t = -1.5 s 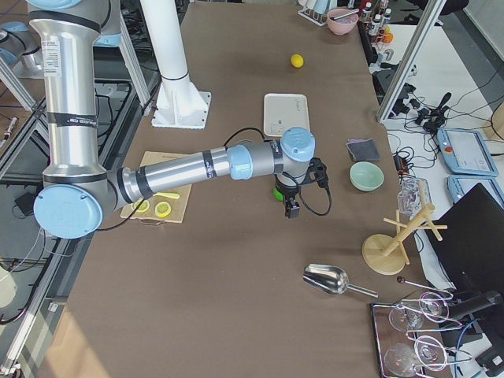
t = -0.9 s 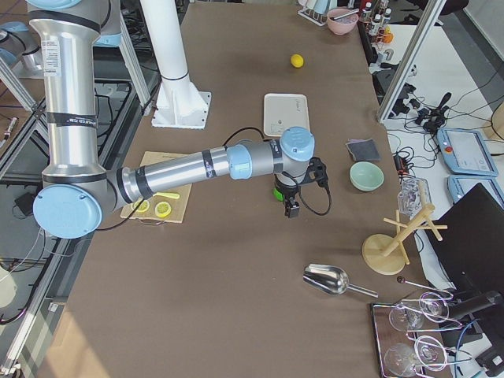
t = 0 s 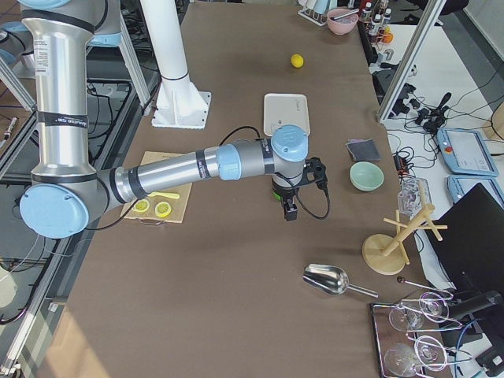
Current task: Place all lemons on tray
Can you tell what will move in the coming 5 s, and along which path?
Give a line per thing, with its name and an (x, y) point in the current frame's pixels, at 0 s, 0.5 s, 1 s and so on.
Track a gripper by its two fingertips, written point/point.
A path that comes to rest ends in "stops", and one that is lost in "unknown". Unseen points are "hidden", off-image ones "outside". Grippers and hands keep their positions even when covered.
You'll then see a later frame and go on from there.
robot's left gripper: outside outside outside outside/(289, 1) (297, 12)/(291, 17) (302, 33)/(294, 38) (297, 50)/(289, 54) (302, 52)/(293, 57) (302, 53)/(293, 59) (298, 58)/(290, 63) (298, 59)/(292, 64)
robot's right gripper: (280, 191)/(288, 216) (273, 195)/(279, 221) (270, 198)/(275, 224) (271, 194)/(274, 220) (282, 178)/(285, 201) (286, 163)/(292, 184) (286, 160)/(293, 180) stops

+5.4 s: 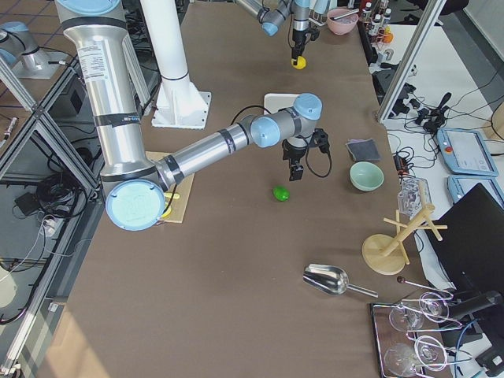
yellow lemon: (298, 62) (289, 77) (281, 90) (280, 92) stops
robot's left gripper: (298, 60)/(294, 64) (288, 77)/(285, 81) (279, 88)/(277, 93) (277, 89)/(275, 95) (285, 82)/(282, 88) (299, 64)/(298, 70) (310, 48)/(308, 53) (313, 39)/(308, 45) stops
robot's right gripper: (285, 160)/(292, 179) (285, 159)/(292, 178) (285, 159)/(292, 178) (285, 159)/(291, 178) (284, 159)/(290, 178) (283, 158)/(288, 176) (281, 159)/(285, 177) (279, 168)/(279, 185) (284, 177)/(276, 192) (288, 185)/(277, 198) (284, 182)/(278, 190)

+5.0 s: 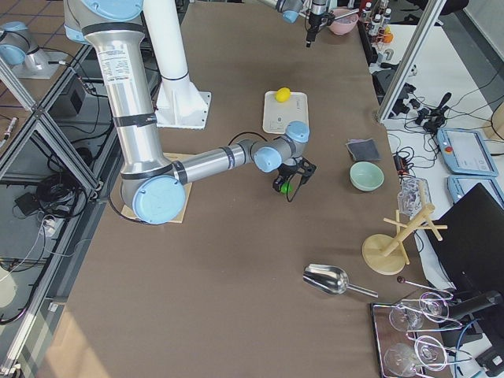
green lime: (284, 187) (286, 165) (287, 143) (288, 122) hidden hidden hidden (283, 106) (286, 106) (289, 106) (292, 106)
robot's left gripper: (311, 41)/(307, 46) (311, 41)/(306, 46) (311, 41)/(307, 47) (311, 41)/(306, 47) (310, 41)/(306, 47) (310, 41)/(307, 47) (314, 34)/(310, 40) (313, 15)/(310, 20) (303, 2)/(301, 7) outside/(289, 5) outside/(285, 2)
robot's right gripper: (284, 182)/(278, 190) (292, 150)/(287, 158) (287, 123)/(284, 131) (287, 118)/(284, 126) (290, 115)/(285, 130) (292, 121)/(288, 136) (308, 132)/(305, 148) (314, 153)/(314, 171) (306, 179)/(309, 200) (285, 207)/(287, 232) (268, 226)/(271, 253)

